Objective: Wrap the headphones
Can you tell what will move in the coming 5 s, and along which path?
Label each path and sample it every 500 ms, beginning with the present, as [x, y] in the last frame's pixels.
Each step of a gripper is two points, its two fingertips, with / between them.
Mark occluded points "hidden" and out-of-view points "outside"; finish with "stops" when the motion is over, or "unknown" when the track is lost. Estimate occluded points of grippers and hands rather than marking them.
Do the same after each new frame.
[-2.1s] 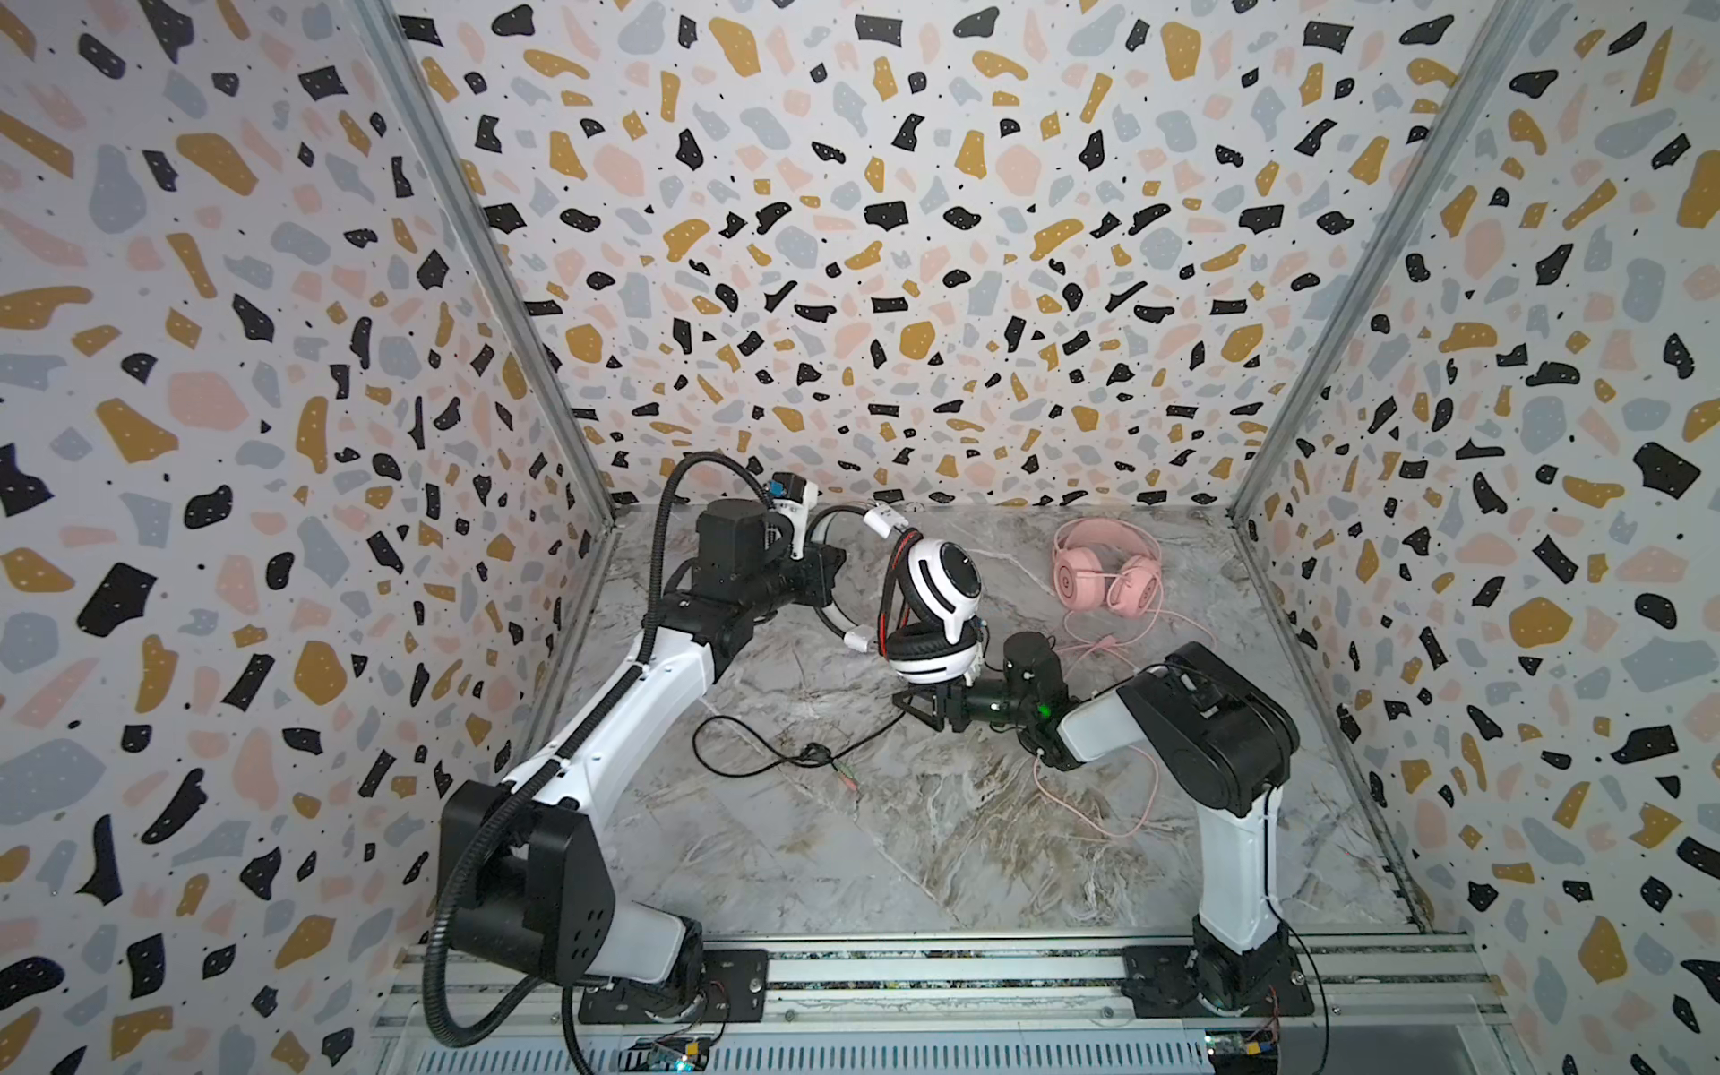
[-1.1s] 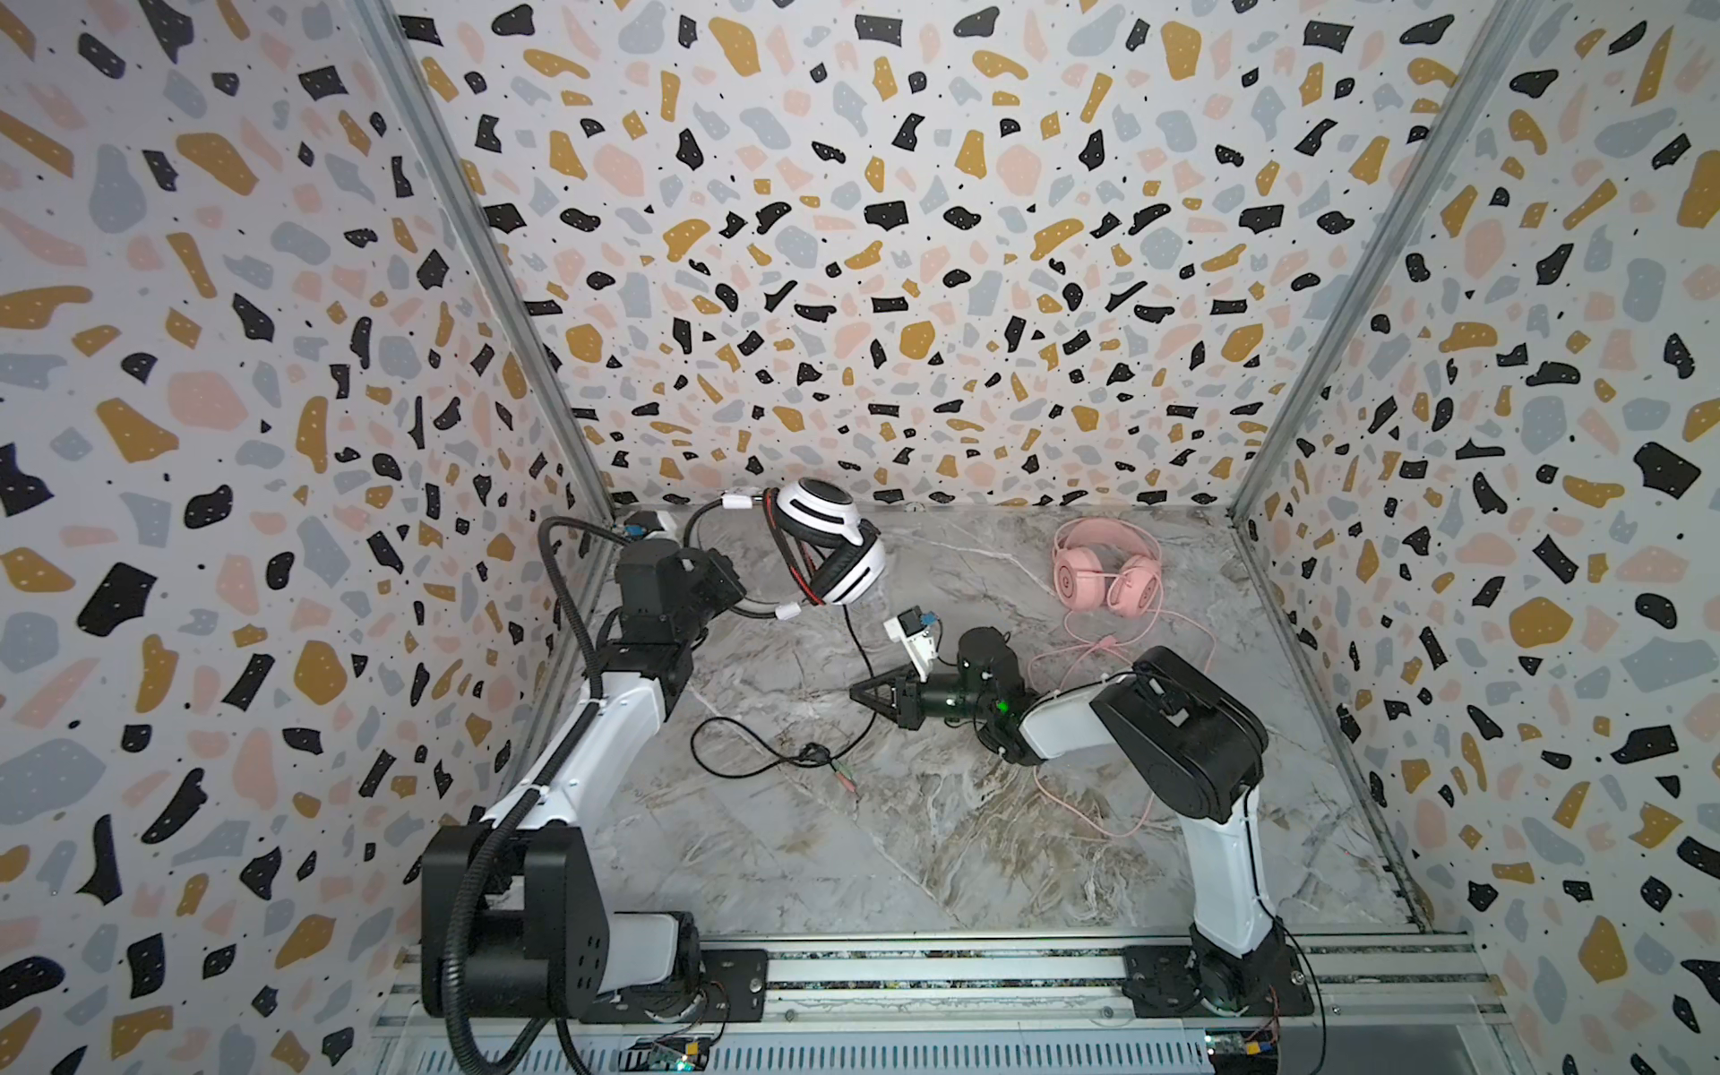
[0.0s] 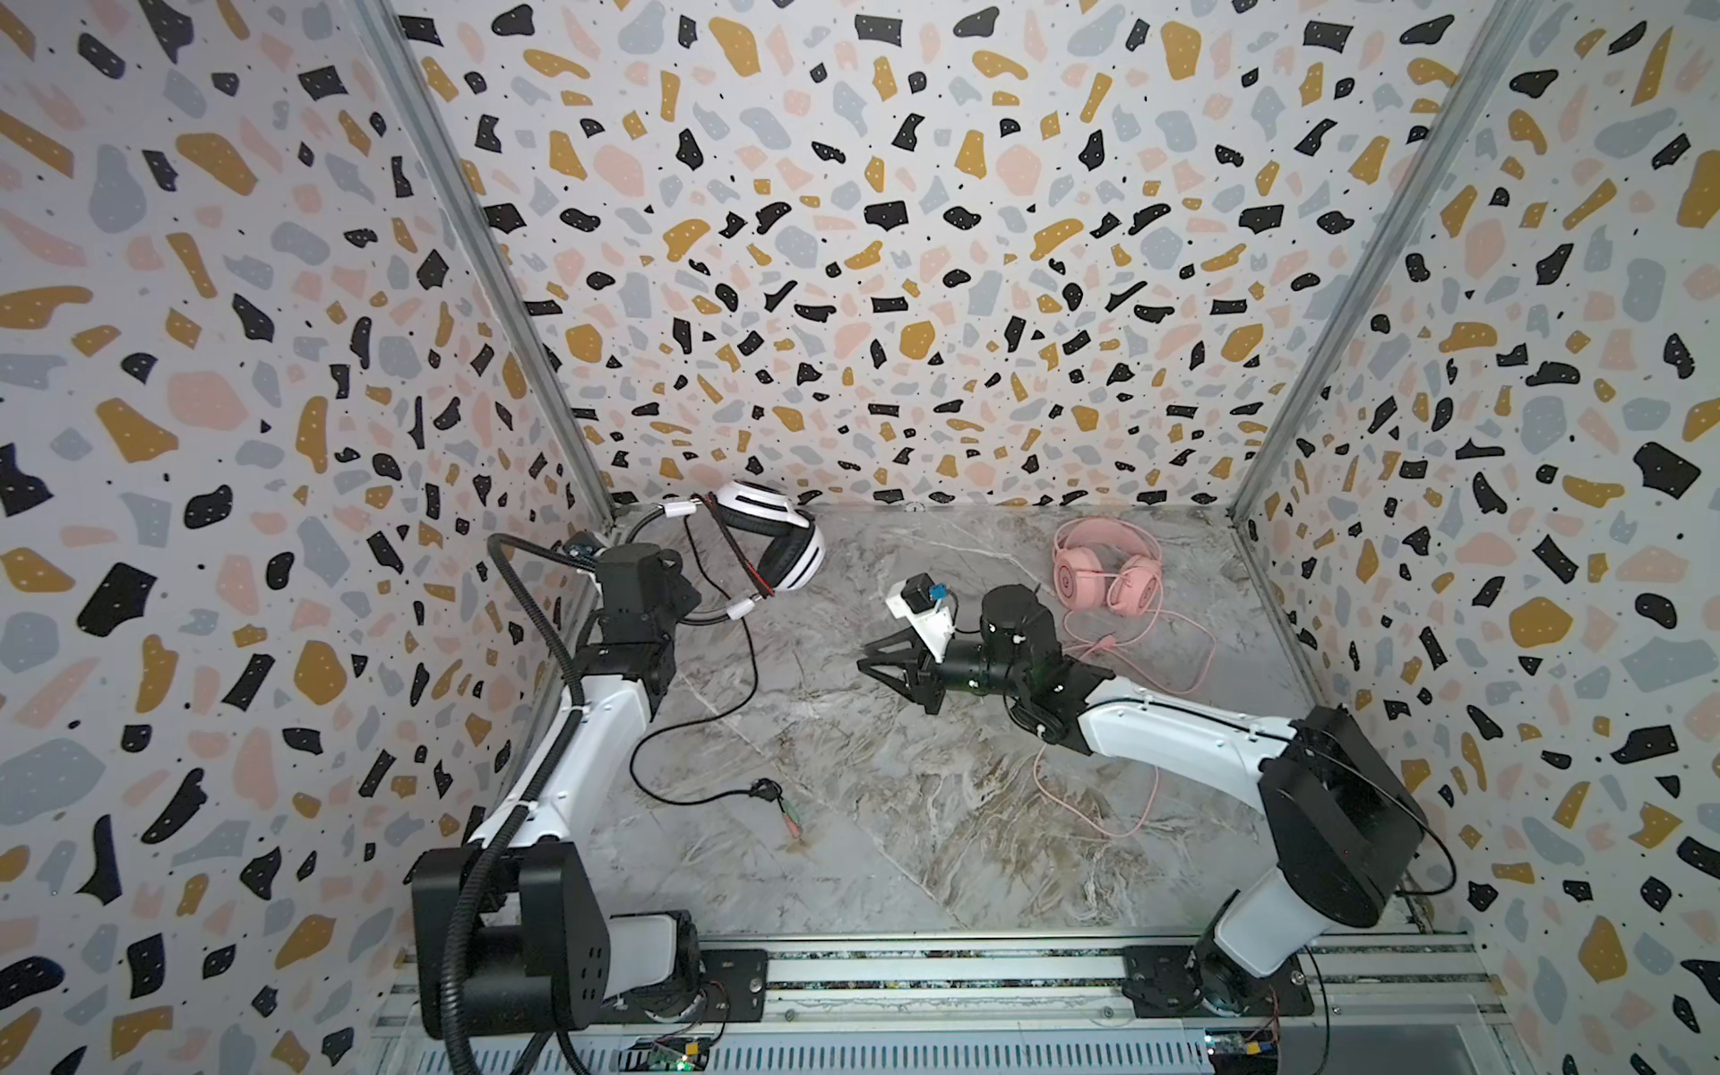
white and black headphones: [752, 546] [786, 474] [853, 436] [940, 437] [1024, 460] [1013, 454] [1002, 463] [991, 472] [899, 460] [848, 494] [874, 581]
robot's left gripper: [653, 583]/[655, 581] [671, 494]/[674, 492] [749, 452]/[752, 451] [829, 445]/[831, 443] [915, 473]/[918, 471] [904, 466]/[906, 464] [911, 470]/[914, 468] [877, 460]/[880, 459] [749, 445]/[752, 444] [732, 493]/[734, 491] [780, 551]/[782, 551]
robot's right gripper: [857, 666]/[863, 654] [829, 714]/[851, 693] [811, 702]/[829, 682] [813, 699]/[831, 679] [831, 705]/[849, 686] [868, 691]/[886, 676] [842, 669]/[859, 647] [855, 666]/[855, 666] [897, 719]/[897, 719] [900, 769]/[900, 769] [968, 659]/[968, 659]

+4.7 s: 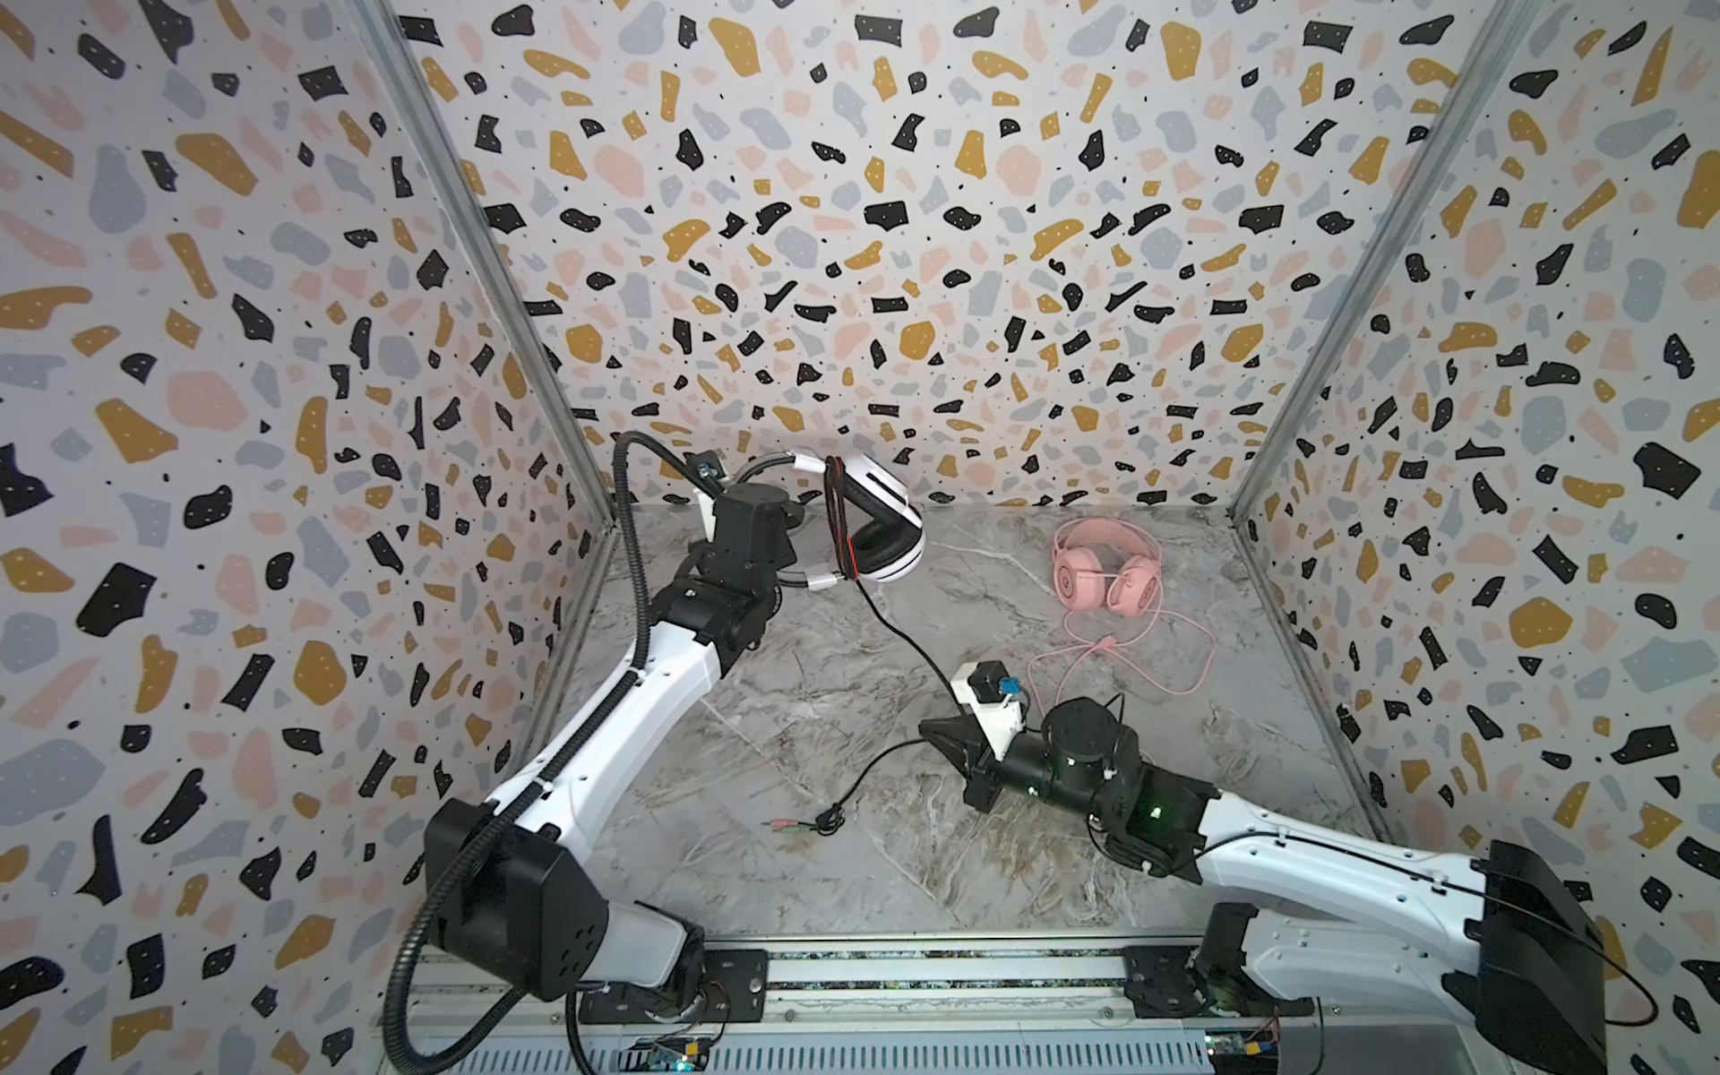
white and black headphones: [852, 524] [889, 620] [923, 702] [925, 708] [914, 701] [899, 678] [884, 644] [868, 610] [848, 582] [809, 566] [780, 570]
robot's left gripper: [740, 521]/[743, 520] [818, 584]/[821, 584] [859, 635]/[861, 636] [874, 622]/[876, 624] [881, 605]/[883, 606] [873, 598]/[874, 599] [847, 582]/[849, 583] [802, 563]/[803, 563] [780, 566]/[782, 565] [718, 575]/[720, 574] [678, 604]/[680, 602]
robot's right gripper: [918, 728]/[918, 728] [988, 632]/[988, 632] [996, 616]/[996, 616] [956, 624]/[958, 622] [904, 649]/[911, 641] [868, 651]/[875, 641] [849, 691]/[853, 686] [879, 726]/[879, 726] [872, 746]/[873, 745] [813, 780]/[815, 778] [834, 732]/[836, 729]

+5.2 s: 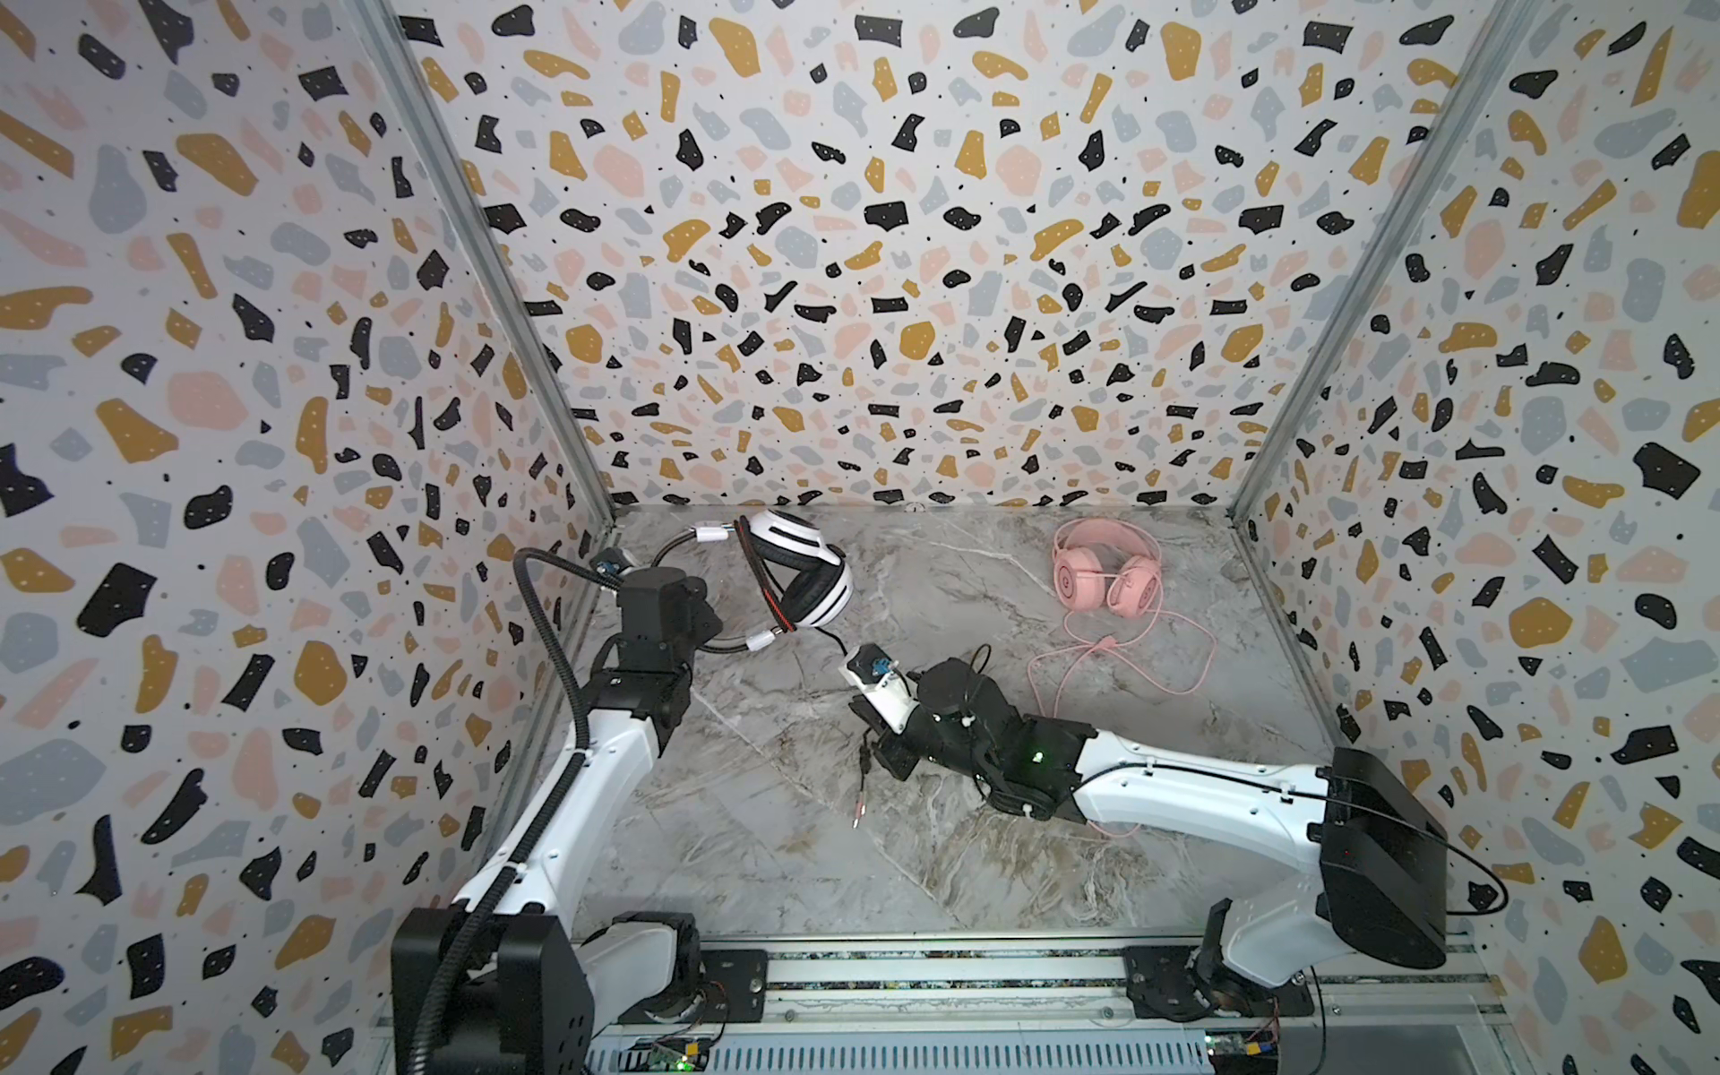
white and black headphones: [774, 575] [782, 586] [780, 584] [787, 564] [792, 535] [796, 506] [796, 482] [792, 464] [785, 458] [779, 484] [793, 547]
robot's left gripper: [675, 604]/[677, 602] [676, 608]/[678, 606] [673, 608]/[675, 607] [681, 585]/[683, 584] [680, 516]/[682, 514] [685, 519]/[688, 517] [686, 495]/[689, 493] [683, 478]/[685, 476] [665, 487]/[667, 486] [663, 504]/[665, 502] [686, 574]/[688, 573]
robot's right gripper: [849, 703]/[852, 700] [875, 633]/[879, 629] [894, 665]/[905, 653] [889, 770]/[911, 743] [877, 752]/[901, 725] [886, 724]/[911, 696] [891, 718]/[914, 698] [902, 707]/[907, 703] [904, 769]/[908, 763] [941, 805]/[946, 799] [954, 730]/[960, 723]

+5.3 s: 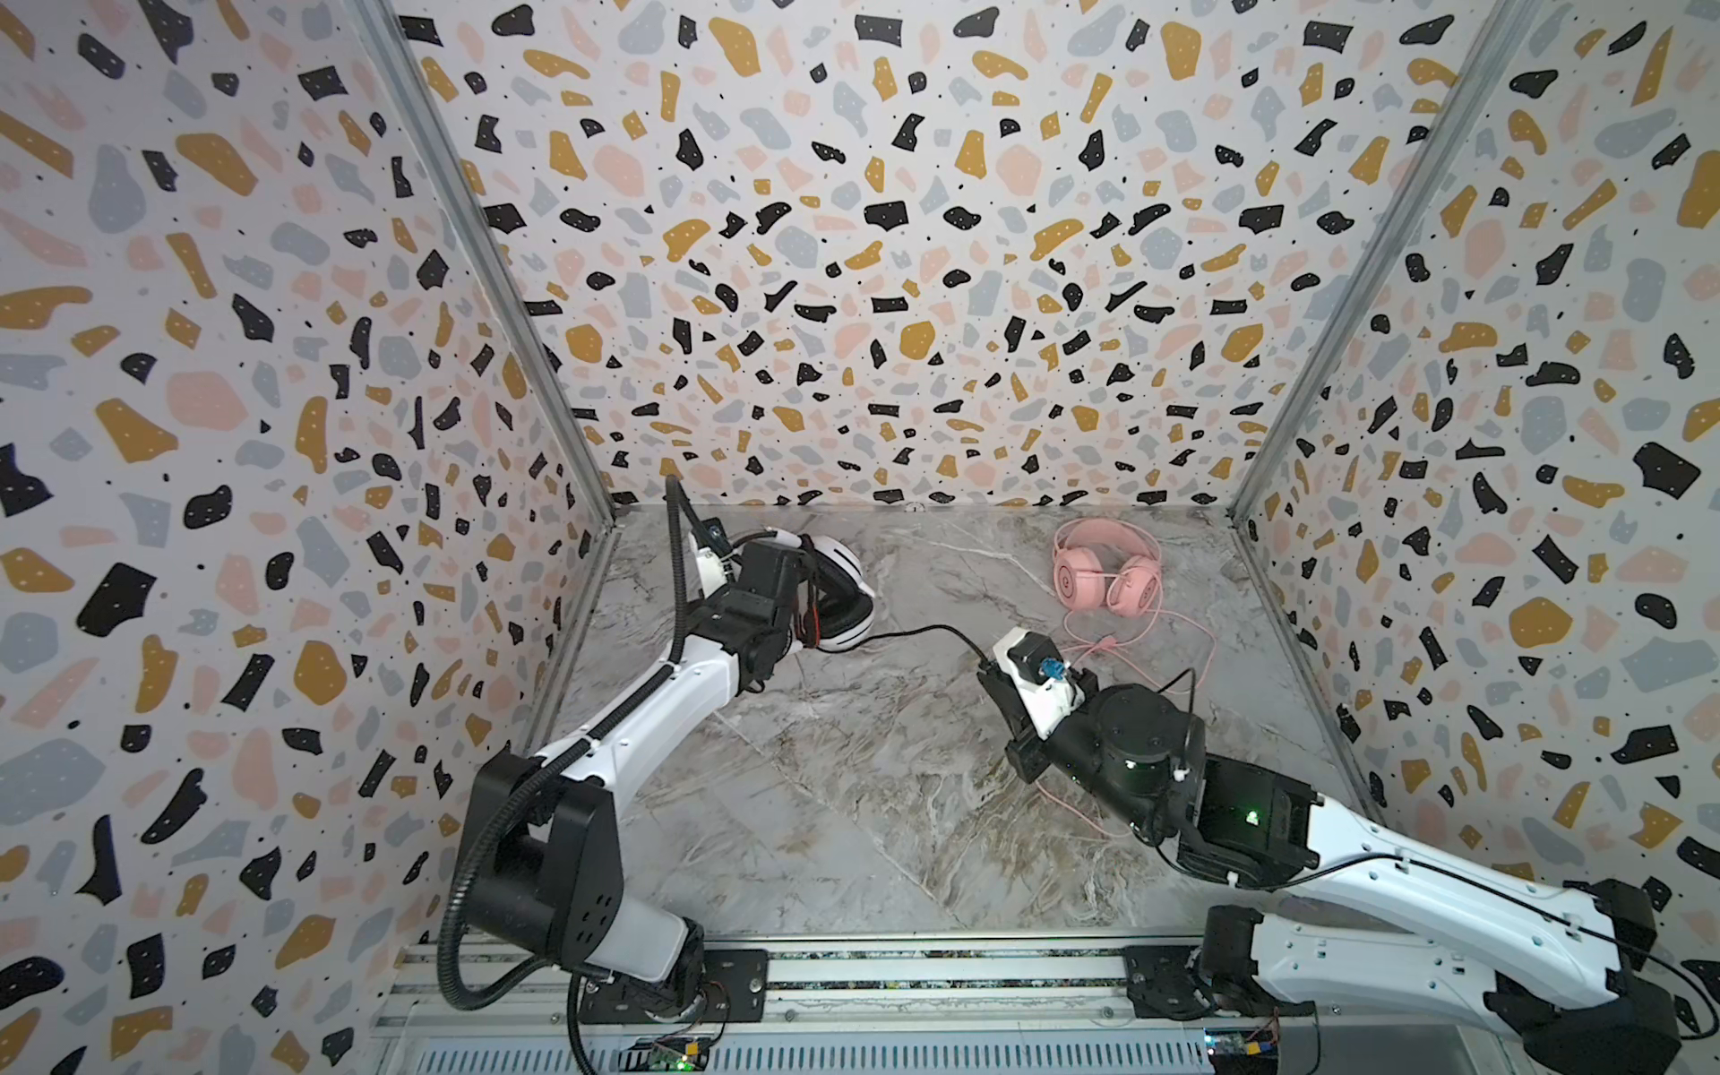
white and black headphones: [809, 594] [871, 666] [910, 726] [937, 740] [933, 714] [915, 656] [872, 639] [849, 637] [868, 640] [899, 652] [912, 674]
robot's left gripper: [707, 596]/[710, 595] [764, 640]/[767, 639] [827, 675]/[829, 676] [869, 680]/[871, 681] [879, 667]/[881, 667] [833, 625]/[835, 624] [776, 645]/[777, 644] [756, 668]/[757, 666] [773, 670]/[775, 669] [794, 662]/[797, 661] [832, 665]/[835, 665]
robot's right gripper: [977, 675]/[984, 669] [1023, 606]/[1031, 601] [1031, 565]/[1038, 562] [1000, 595]/[1006, 593] [983, 645]/[988, 642] [969, 673]/[973, 670] [934, 703]/[938, 699] [890, 745]/[894, 739] [899, 719]/[904, 713] [902, 714]/[906, 708] [917, 712]/[921, 707]

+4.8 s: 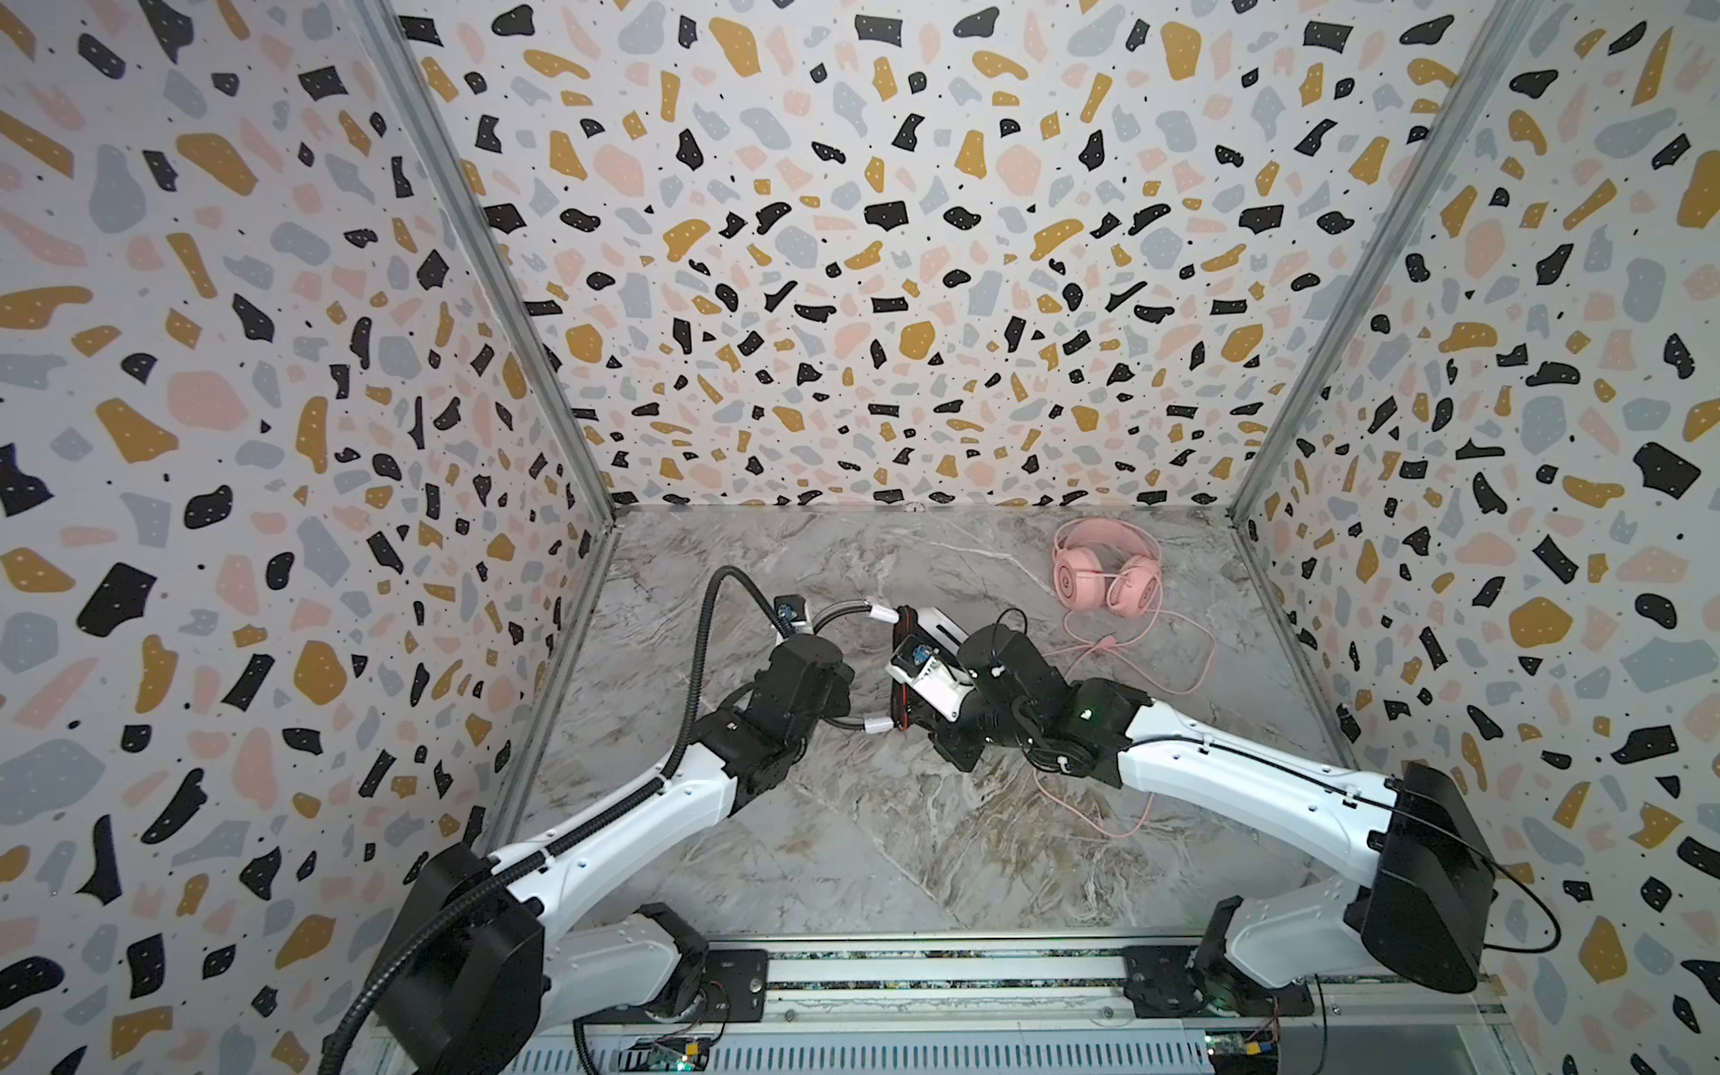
white and black headphones: [908, 666] [918, 685] [924, 695] [926, 692] [928, 690] [933, 686] [940, 687] [943, 690] [923, 765] [871, 712] [809, 648]
robot's left gripper: [821, 664]/[824, 664] [836, 662]/[840, 662] [844, 673]/[847, 673] [846, 676]/[850, 677] [853, 668]/[856, 669] [854, 672]/[858, 672] [856, 677]/[860, 678] [863, 679]/[866, 679] [844, 726]/[847, 727] [782, 707]/[785, 707] [733, 689]/[735, 687]
robot's right gripper: [911, 712]/[915, 706] [920, 704]/[925, 698] [928, 701]/[934, 693] [923, 699]/[939, 677] [930, 680]/[943, 666] [927, 685]/[947, 661] [929, 680]/[949, 658] [937, 672]/[957, 652] [966, 609]/[988, 590] [990, 658]/[1013, 645] [995, 691]/[1017, 679]

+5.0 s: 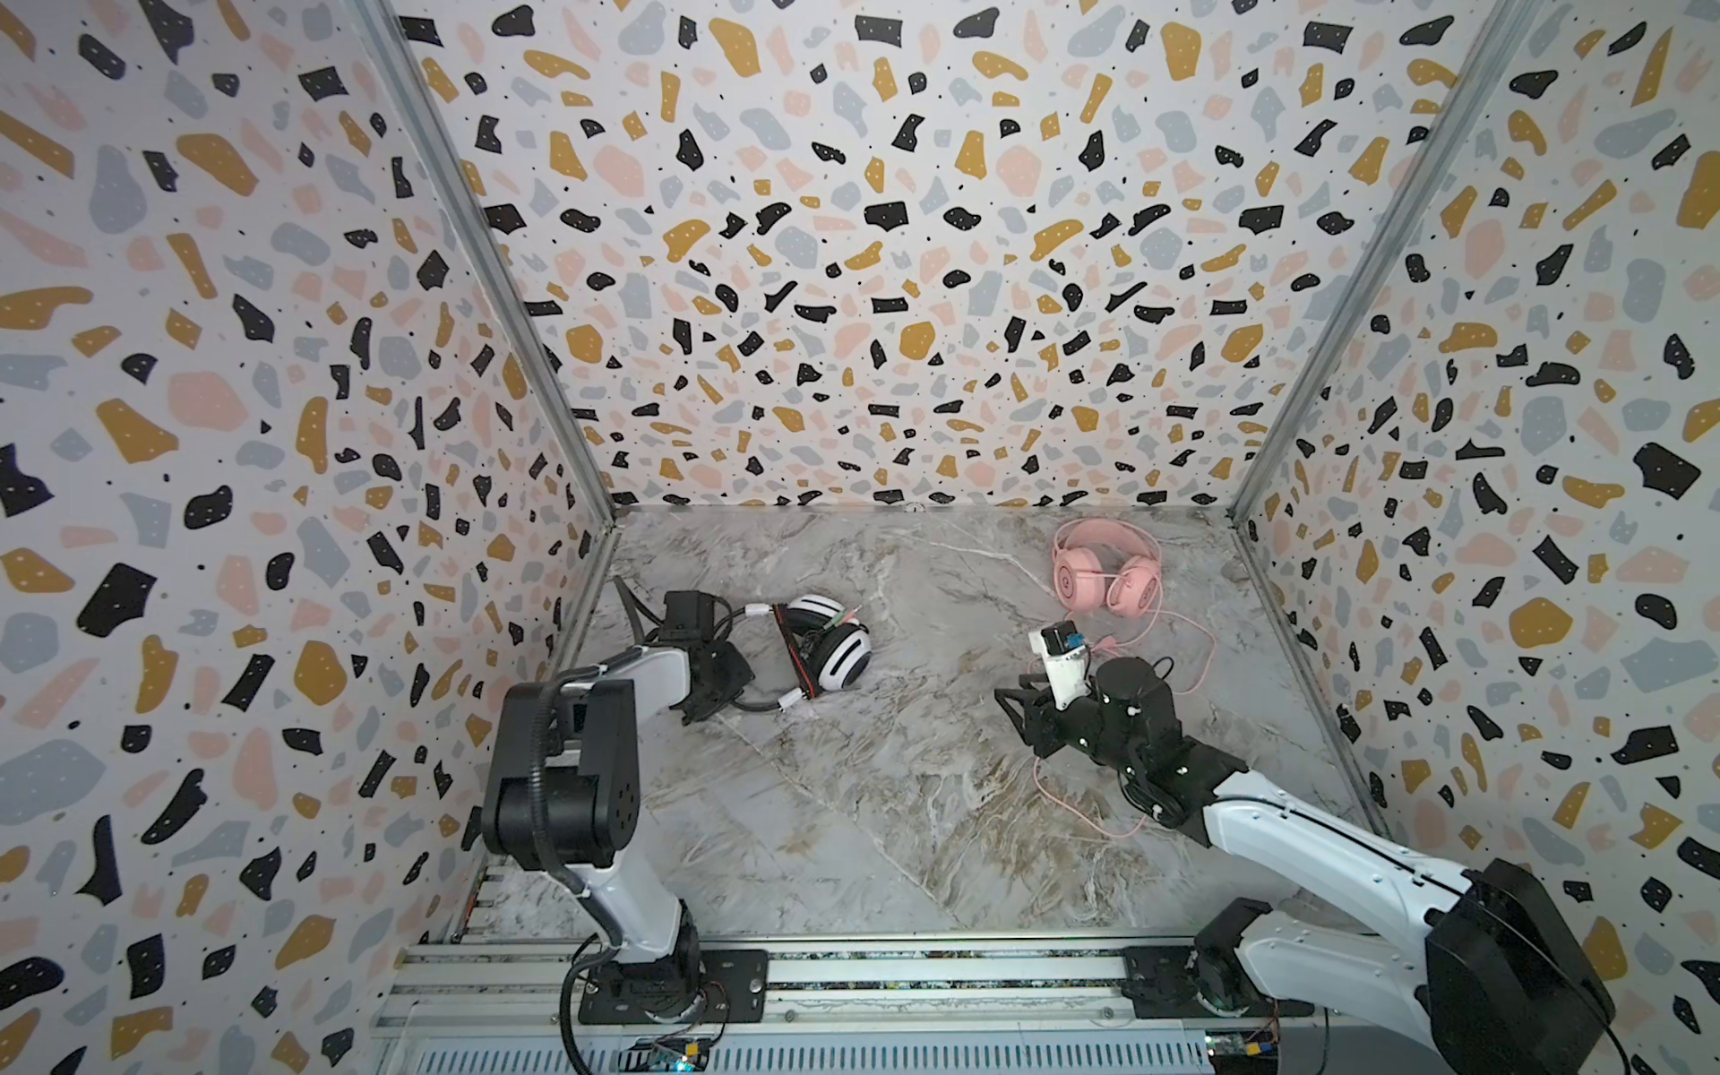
white and black headphones: [809, 648] [744, 572] stops
pink headphones: [1107, 572] [1107, 572] [1107, 572] [1107, 572] [1107, 572] [1107, 572] [1107, 572] [1104, 572] [1082, 609] [1028, 660] [973, 697]
robot's left gripper: [733, 689]/[735, 687] [688, 632]/[693, 627] [675, 641]/[703, 608] [643, 630]/[695, 588] [642, 638]/[698, 599] [635, 648]/[697, 615] [630, 658]/[688, 624] [654, 679]/[703, 642] [654, 666]/[707, 634] [714, 674]/[766, 654] [795, 624]/[855, 626]
robot's right gripper: [995, 691]/[1017, 679] [997, 702]/[1019, 690] [1001, 699]/[1023, 688] [1015, 691]/[1037, 682] [1079, 616]/[1108, 618] [1155, 567]/[1181, 583] [1147, 535]/[1171, 551] [1139, 538]/[1164, 554] [1134, 576]/[1139, 579] [1071, 612]/[1074, 614] [998, 647]/[1002, 647]

